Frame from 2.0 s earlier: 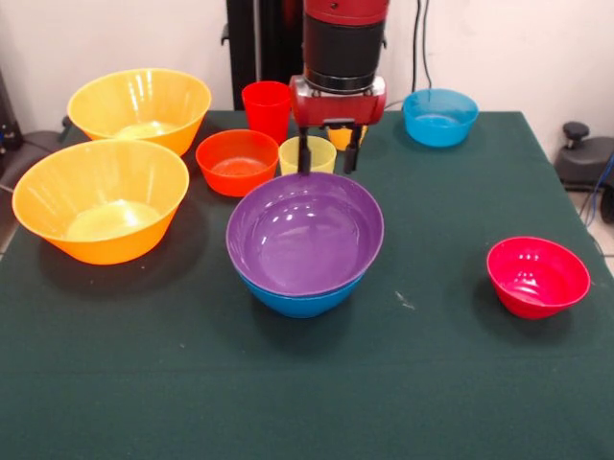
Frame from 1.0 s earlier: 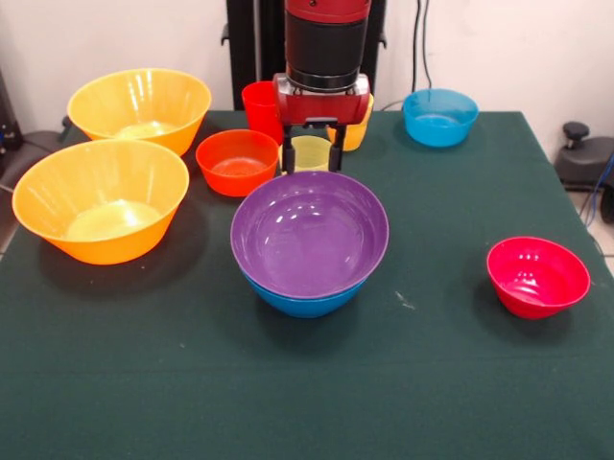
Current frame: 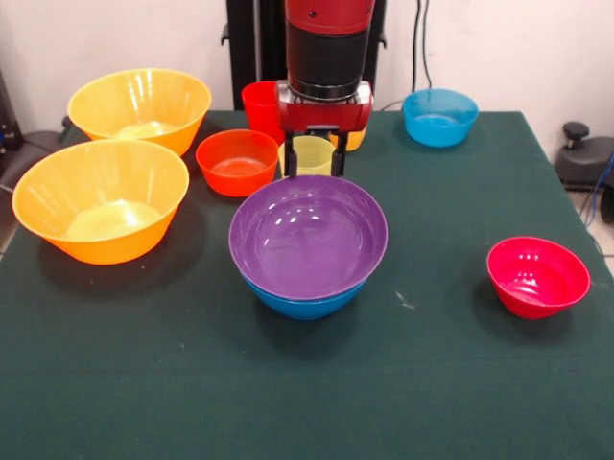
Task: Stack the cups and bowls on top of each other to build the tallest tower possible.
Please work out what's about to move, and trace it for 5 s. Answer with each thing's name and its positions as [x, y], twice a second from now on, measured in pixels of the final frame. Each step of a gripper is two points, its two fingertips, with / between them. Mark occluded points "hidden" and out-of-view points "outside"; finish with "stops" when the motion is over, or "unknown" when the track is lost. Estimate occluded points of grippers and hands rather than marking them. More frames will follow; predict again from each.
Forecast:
gripper: [334, 177]/[300, 177] [331, 172]/[299, 170] [338, 171]/[305, 169] [334, 171]/[302, 169] [330, 176]/[299, 174] [328, 189]/[297, 186] [324, 206]/[294, 203] [324, 210]/[293, 207] [324, 210]/[293, 207] stops

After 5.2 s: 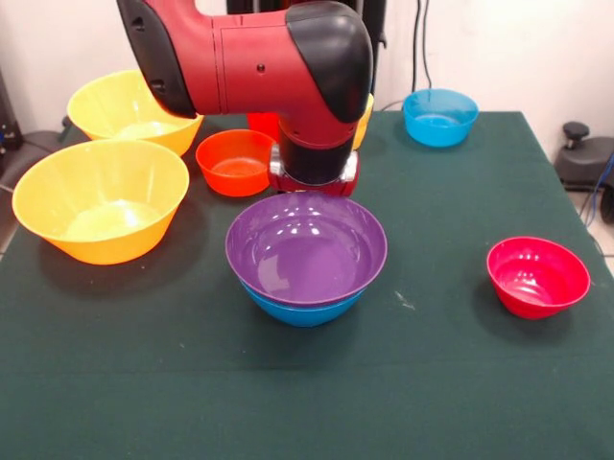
gripper: [323, 215]/[293, 212] [319, 202]/[287, 199] [318, 168]/[285, 164] [353, 168]/[319, 165] [395, 176]/[361, 176] [406, 172]/[373, 171] [419, 179]/[387, 178] [430, 195]/[398, 192] [435, 200]/[402, 195] [430, 211]/[397, 206] [442, 214]/[409, 208]

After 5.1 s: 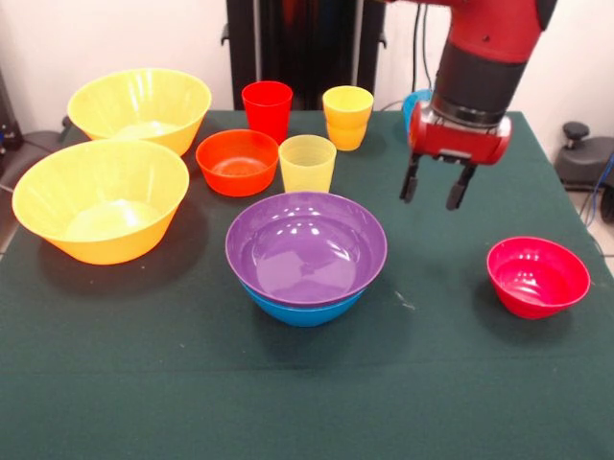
gripper: [446, 210]/[413, 204] [471, 177]/[435, 169] [501, 200]/[462, 191] [497, 232]/[462, 224] [478, 246]/[445, 238] [484, 248]/[450, 240] [492, 248]/[457, 240] [496, 251]/[460, 243] [507, 249]/[472, 241] [517, 248]/[483, 241] [525, 260]/[490, 253]

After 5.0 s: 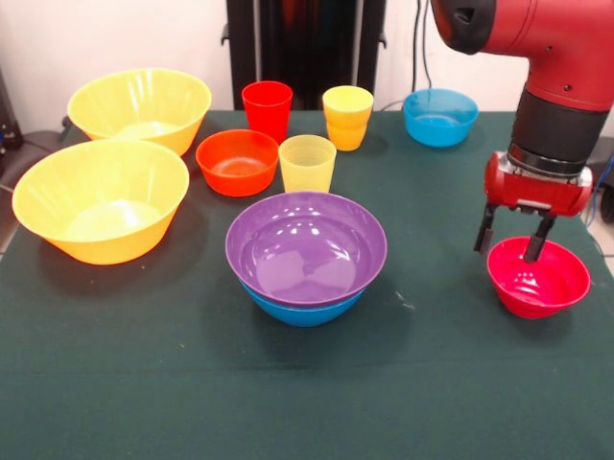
small pinkish-red bowl: [537, 277] [537, 277] [535, 276] [537, 277] [531, 270] [535, 275] [531, 269] [500, 230] [454, 177] [389, 170] [318, 189]
gripper: [526, 261]/[490, 254] [519, 271]/[484, 265] [506, 274]/[472, 267] [506, 275]/[472, 268] [491, 273]/[481, 270] [501, 269]/[501, 269] [497, 264]/[497, 264] [469, 231]/[469, 231] [410, 165]/[410, 165] [353, 155]/[353, 155] [264, 184]/[264, 184]

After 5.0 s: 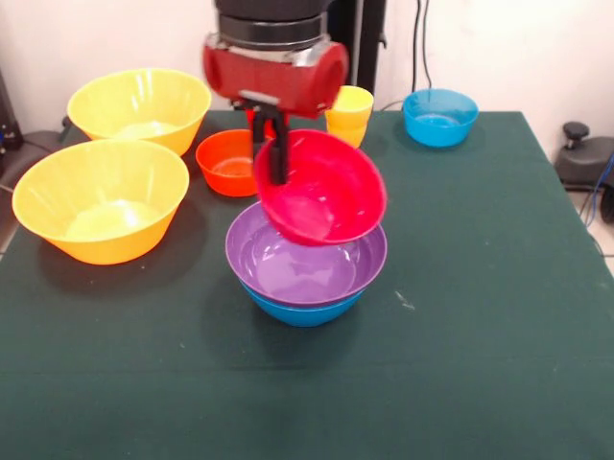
small pinkish-red bowl: [319, 188] [309, 202] [331, 210] [334, 216] [326, 217] [322, 226] [329, 236] [335, 236] [340, 237] [340, 236] [337, 232]
gripper: [256, 187]/[256, 187] [262, 201]/[262, 201] [287, 208]/[287, 208] [281, 211]/[281, 211] [274, 213]/[274, 213] [275, 227]/[275, 227] [284, 232]/[284, 232] [290, 234]/[290, 234] [296, 234]/[296, 234] [294, 233]/[294, 233] [292, 228]/[292, 228]

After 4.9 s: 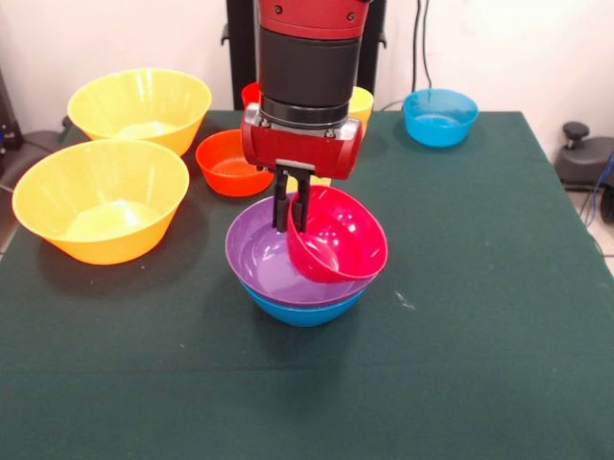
small pinkish-red bowl: [337, 235] [337, 227] [340, 220] [338, 218] [337, 222] [334, 228] [334, 228] [311, 247] [305, 252] stops
gripper: [292, 231]/[292, 231] [296, 223]/[296, 223] [301, 217]/[301, 217] [298, 216]/[298, 216] [296, 221]/[296, 221] [293, 225]/[293, 225] [294, 226]/[294, 226] [312, 231]/[274, 225] [308, 230]/[270, 223] [300, 221]/[262, 214] [274, 187]/[234, 180]

